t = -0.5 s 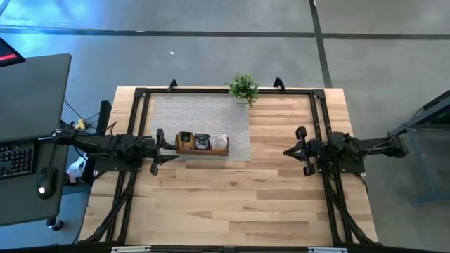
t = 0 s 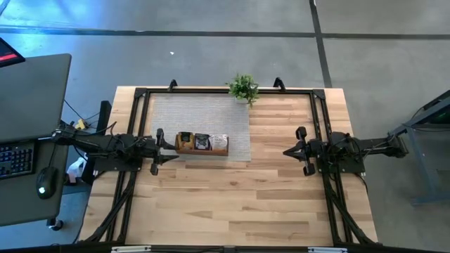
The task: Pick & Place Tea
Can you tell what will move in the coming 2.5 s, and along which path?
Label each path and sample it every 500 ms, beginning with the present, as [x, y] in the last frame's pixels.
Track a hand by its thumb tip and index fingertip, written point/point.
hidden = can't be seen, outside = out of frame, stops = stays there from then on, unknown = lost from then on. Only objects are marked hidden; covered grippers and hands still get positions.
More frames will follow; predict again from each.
gloved hand: outside outside outside [20, 194]/[29, 181] [33, 184]/[43, 170] [34, 183]/[46, 169]

